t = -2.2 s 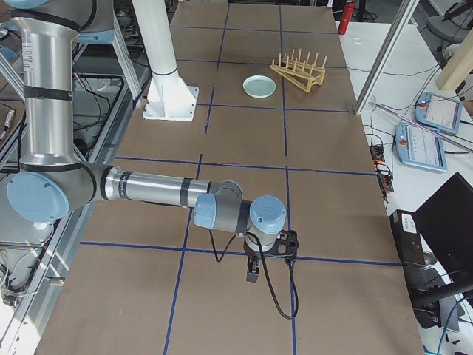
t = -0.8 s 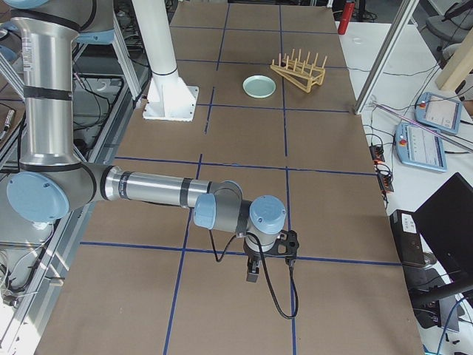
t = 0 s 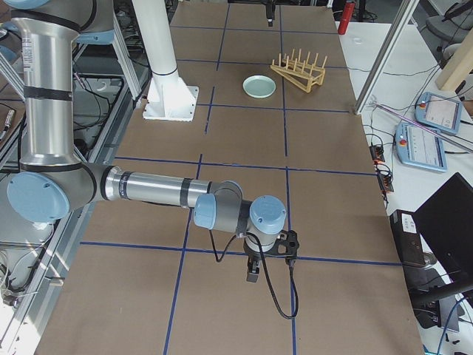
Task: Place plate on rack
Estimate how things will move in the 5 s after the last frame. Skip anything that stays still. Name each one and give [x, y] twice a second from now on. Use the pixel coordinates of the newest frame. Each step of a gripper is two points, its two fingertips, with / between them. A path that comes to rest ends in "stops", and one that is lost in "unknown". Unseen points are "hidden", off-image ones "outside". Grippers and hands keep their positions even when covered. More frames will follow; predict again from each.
pale green plate: [259, 87] [259, 87] [259, 87] [259, 87] [259, 87] [259, 87] [262, 81] [264, 75] [270, 66] [289, 46] [307, 26]
robot's left gripper: [272, 24]/[270, 30] [268, 49]/[267, 58] [263, 76]/[262, 86] [262, 87]/[261, 97] [258, 94]/[256, 104] [256, 96]/[255, 105] [256, 100]/[255, 103] [256, 98]/[256, 98] [269, 68]/[269, 68] [289, 28]/[289, 28] [310, 12]/[310, 12]

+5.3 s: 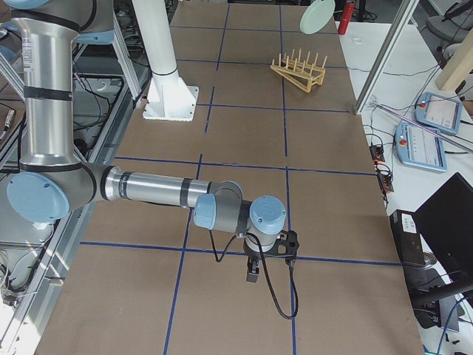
pale green plate: [317, 16] [319, 23] [321, 31] [321, 38] [318, 44] [316, 50] [315, 53] [315, 56] stops
robot's left gripper: [323, 4]/[323, 4] [330, 10]/[330, 9] [327, 19]/[327, 19] [324, 26]/[324, 25] [322, 32]/[322, 32] [320, 37]/[320, 37] [319, 42]/[319, 41] [318, 45]/[319, 44] [313, 49]/[320, 40] [310, 46]/[316, 38] [306, 27]/[308, 23]

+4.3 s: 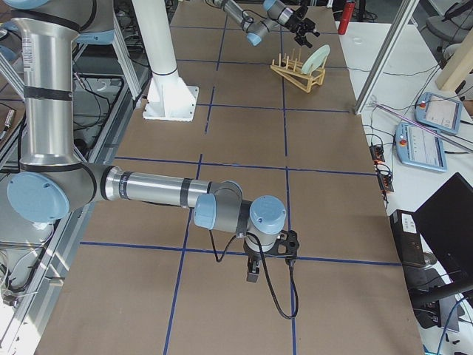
robot's left gripper: [311, 49]/[318, 39] [308, 35]/[312, 30] [304, 13]/[303, 12] outside/[302, 2] outside/[295, 1] outside/[286, 5] outside/[278, 1] outside/[268, 3] outside/[265, 4] stops

